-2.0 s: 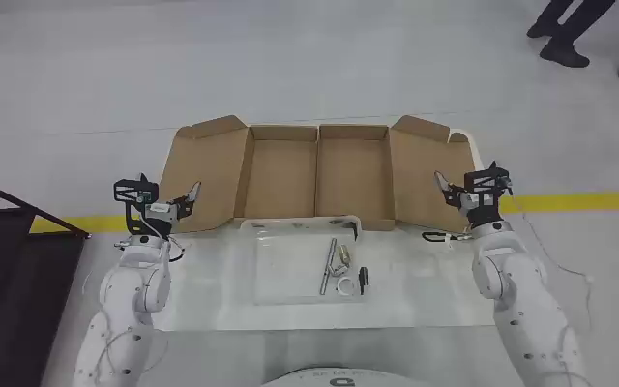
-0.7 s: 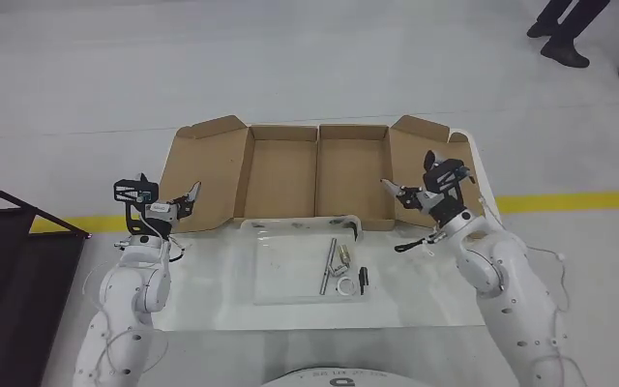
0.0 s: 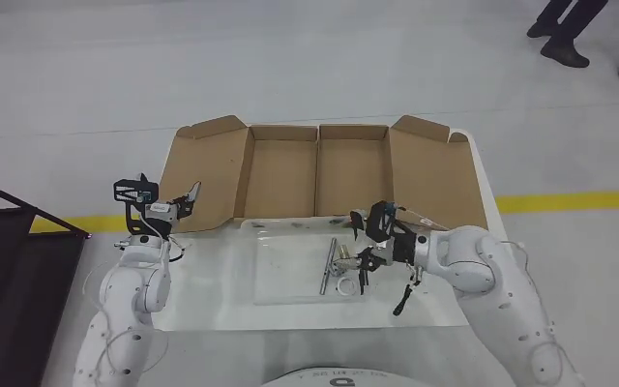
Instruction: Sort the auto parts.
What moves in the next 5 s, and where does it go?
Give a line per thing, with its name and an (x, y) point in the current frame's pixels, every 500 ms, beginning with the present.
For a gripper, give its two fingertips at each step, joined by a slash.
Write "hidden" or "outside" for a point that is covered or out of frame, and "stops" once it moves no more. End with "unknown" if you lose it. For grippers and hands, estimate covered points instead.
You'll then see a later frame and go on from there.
long metal rod: (328, 266) (328, 266) (326, 266) (321, 267) (316, 267) (315, 267) (320, 267) (325, 267) stops
robot's right gripper: (335, 270)/(351, 215) (327, 277)/(339, 231) (326, 287)/(340, 238) (321, 280)/(328, 256) (321, 281)/(327, 261) (320, 273)/(320, 272) (310, 259)/(310, 259) (299, 251)/(299, 250) (303, 255)/(305, 248) (303, 272)/(316, 230) (309, 266)/(316, 244)

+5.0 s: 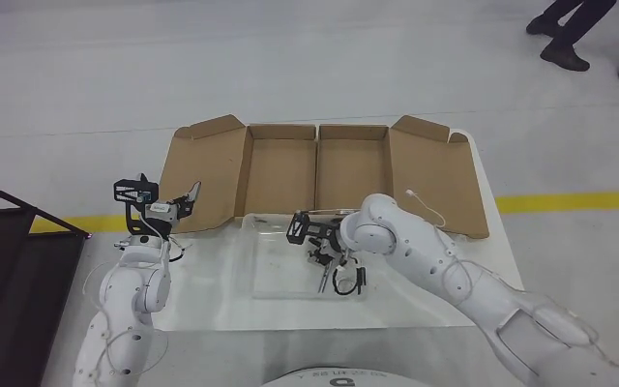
small silver metal block: hidden hidden (299, 244) (325, 222) (332, 215) (320, 187) (308, 159) (273, 146) (269, 138) (299, 110) (291, 135)
robot's right gripper: (309, 266)/(316, 244) (308, 266)/(312, 250) (290, 244)/(291, 240) (319, 213)/(318, 209) (327, 206)/(326, 203) (324, 158)/(322, 155) (316, 142)/(314, 139) (268, 135)/(268, 132) (274, 115)/(270, 114) (310, 91)/(304, 93) (289, 127)/(284, 127)

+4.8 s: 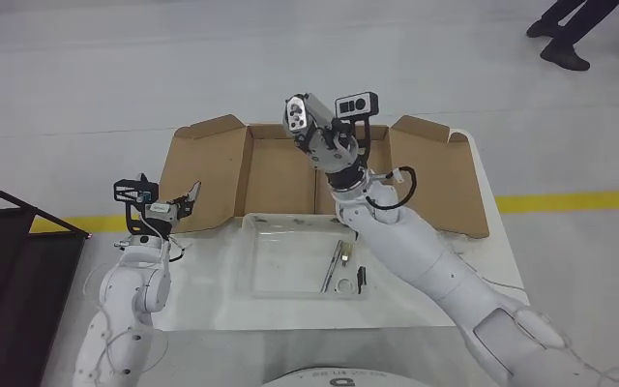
small silver metal block: (296, 114) (282, 166) (362, 110) (374, 134) (372, 160) (369, 167) (365, 174) (362, 180) stops
robot's right gripper: (305, 96)/(299, 98) (288, 150)/(283, 148) (371, 97)/(368, 96) (375, 122)/(376, 122) (369, 151)/(371, 152) (361, 161)/(363, 162) (352, 158)/(368, 161) (374, 110)/(394, 112) (392, 105)/(405, 105) (384, 144)/(418, 134) (423, 149)/(456, 144)

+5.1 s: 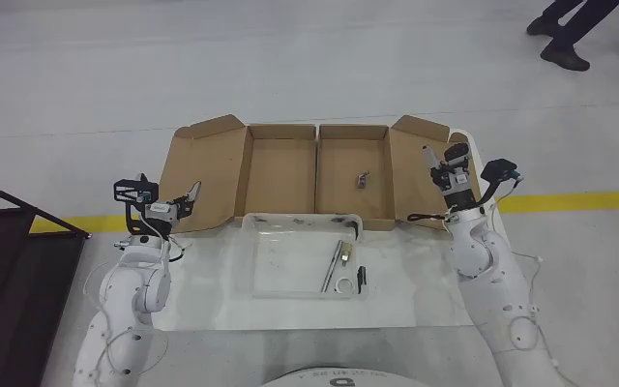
robot's left gripper: (138, 177)/(202, 183) (152, 174)/(217, 188) (164, 181)/(228, 202) (231, 193)/(286, 233) (290, 216)/(326, 259) (310, 222)/(339, 264) (322, 234)/(338, 265) (325, 241)/(339, 272) (317, 229)/(334, 259) (313, 232)/(330, 262) (307, 230)/(323, 258)

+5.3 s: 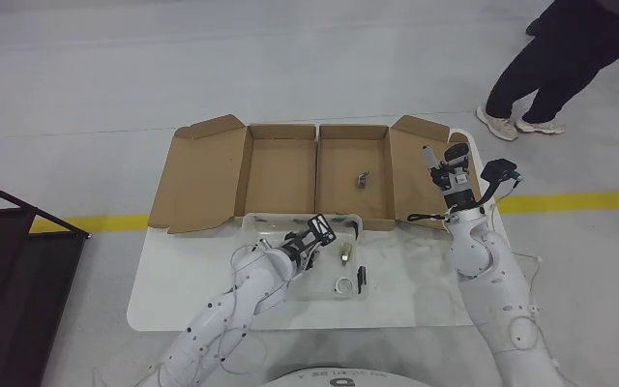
long metal rod: hidden hidden hidden (306, 244) (309, 239) (310, 230) (304, 222) (295, 215) (285, 208) (267, 196) (223, 179)
robot's left gripper: (303, 229)/(318, 254) (304, 237)/(315, 255) (308, 246)/(310, 250) (308, 239)/(309, 240) (309, 228)/(310, 229) (316, 226)/(317, 227) (315, 222)/(316, 223) (312, 222)/(312, 222) (290, 203)/(290, 203) (264, 188)/(263, 187) (226, 172)/(224, 170)

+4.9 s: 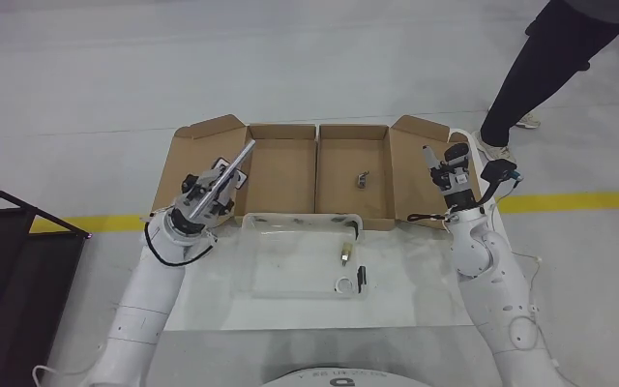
long metal rod: (222, 179) (226, 179) (243, 181) (263, 183) (282, 185) (293, 196) (302, 208) (308, 213) (310, 213) (313, 211) (315, 207)
robot's left gripper: (228, 173)/(226, 172) (228, 171)/(226, 170) (213, 146)/(211, 145) (228, 151)/(227, 150) (285, 176)/(284, 175) (300, 194)/(300, 194) (306, 204)/(306, 203) (310, 207)/(310, 206) stops
robot's right gripper: (423, 149)/(456, 144) (423, 149)/(456, 144) (423, 149)/(456, 144) (423, 149)/(456, 144) (390, 168)/(396, 165) (362, 181)/(357, 186) (334, 191)/(328, 197) (329, 186)/(322, 190) (318, 184)/(315, 188) stops

